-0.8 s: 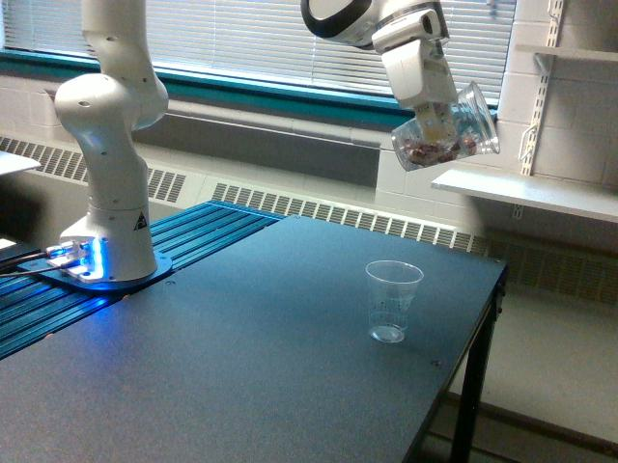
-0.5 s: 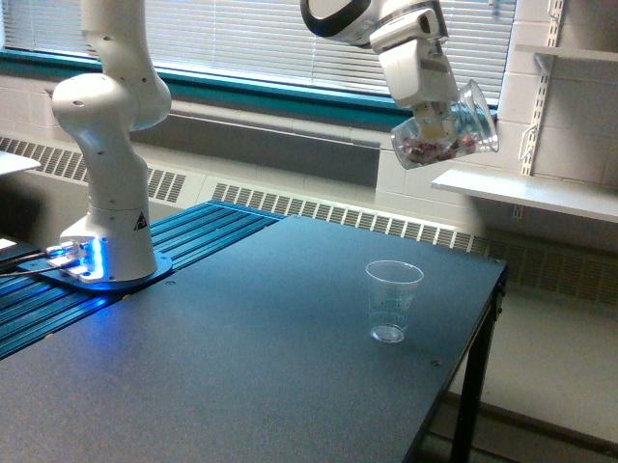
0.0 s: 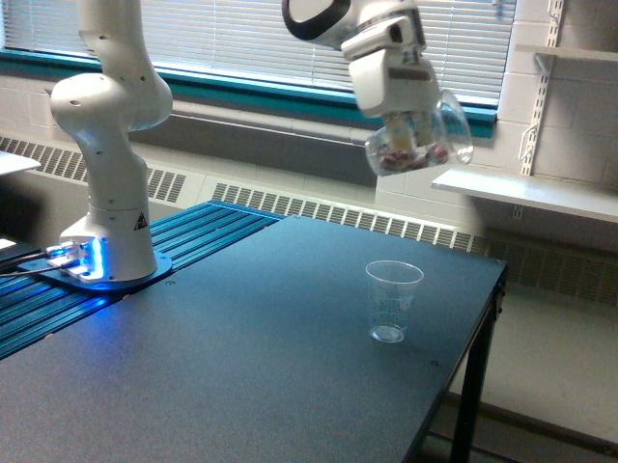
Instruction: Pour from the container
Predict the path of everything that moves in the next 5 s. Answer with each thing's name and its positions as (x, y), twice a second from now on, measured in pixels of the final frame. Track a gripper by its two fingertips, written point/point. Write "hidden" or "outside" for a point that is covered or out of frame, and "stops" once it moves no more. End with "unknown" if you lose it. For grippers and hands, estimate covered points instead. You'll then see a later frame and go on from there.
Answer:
clear plastic cup: (421, 140) (399, 166) (378, 193) (357, 225) (344, 246) (351, 238) (369, 219) (388, 202) (382, 206) (376, 213) (377, 210)
red and white beads: (411, 159) (390, 182) (369, 206) (346, 235) (332, 255) (340, 248) (359, 230) (378, 213) (374, 217) (369, 223) (370, 221)
gripper: (412, 139)/(414, 139) (387, 179)/(389, 179) (371, 195)/(373, 194) (356, 217)/(359, 217) (332, 253)/(334, 253) (346, 237)/(349, 236) (356, 227)/(359, 226) (380, 204)/(382, 203) (379, 204)/(381, 203) (369, 214)/(371, 213) (372, 209)/(374, 208)

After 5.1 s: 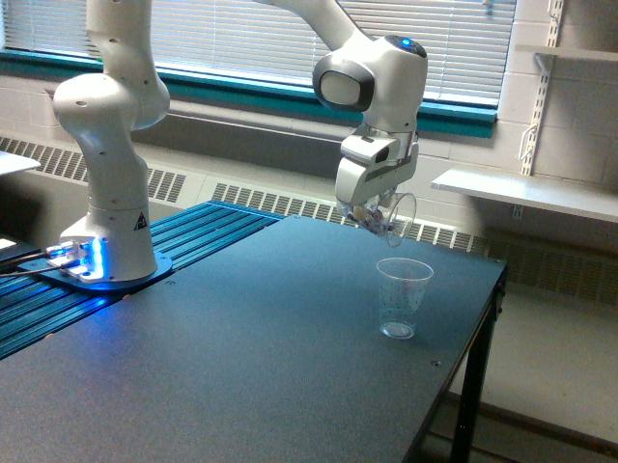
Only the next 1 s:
red and white beads: (371, 220) (385, 263) (399, 305)

